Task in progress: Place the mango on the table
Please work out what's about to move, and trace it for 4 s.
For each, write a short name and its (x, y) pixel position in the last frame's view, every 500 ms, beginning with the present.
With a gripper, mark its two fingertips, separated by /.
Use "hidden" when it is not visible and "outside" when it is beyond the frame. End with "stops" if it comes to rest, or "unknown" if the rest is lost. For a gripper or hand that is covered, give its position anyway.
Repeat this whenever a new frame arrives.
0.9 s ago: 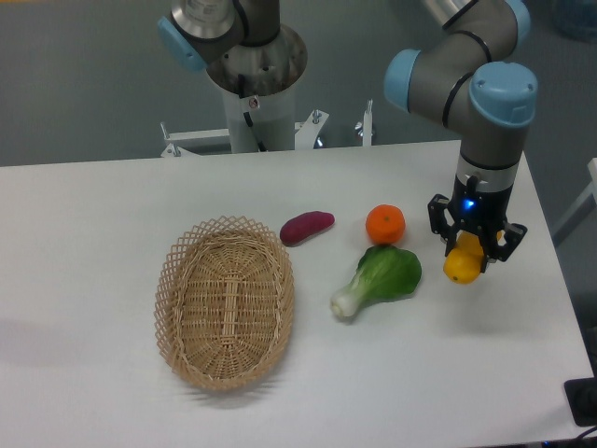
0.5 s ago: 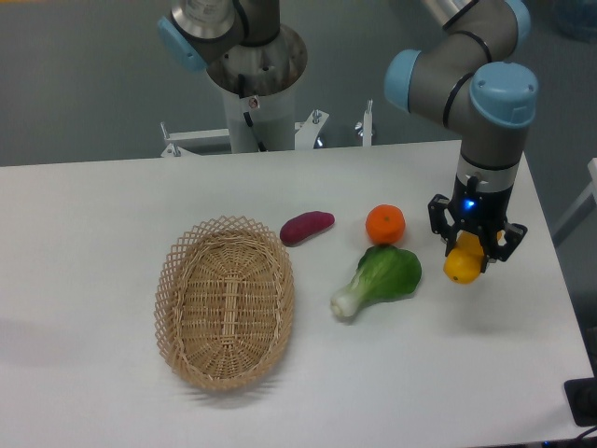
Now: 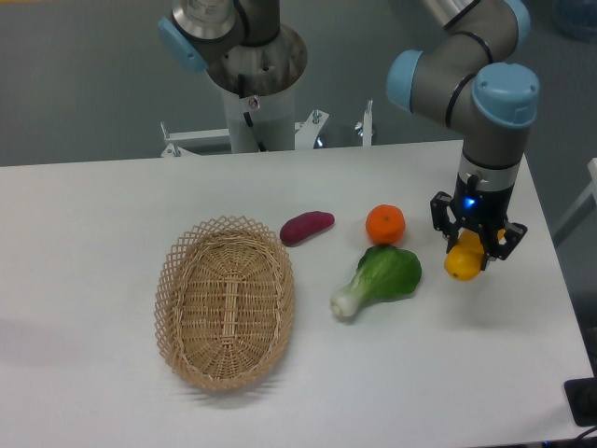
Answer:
yellow mango: (467, 255) (471, 257) (459, 264) (453, 272) (450, 276) stops
gripper: (484, 266)/(453, 251) (487, 265)/(458, 249) (470, 273)/(444, 255) (468, 272)/(435, 250) (494, 270)/(449, 244) (529, 257)/(476, 235) (531, 221)/(475, 194) (546, 184)/(492, 153) (560, 165)/(510, 132)

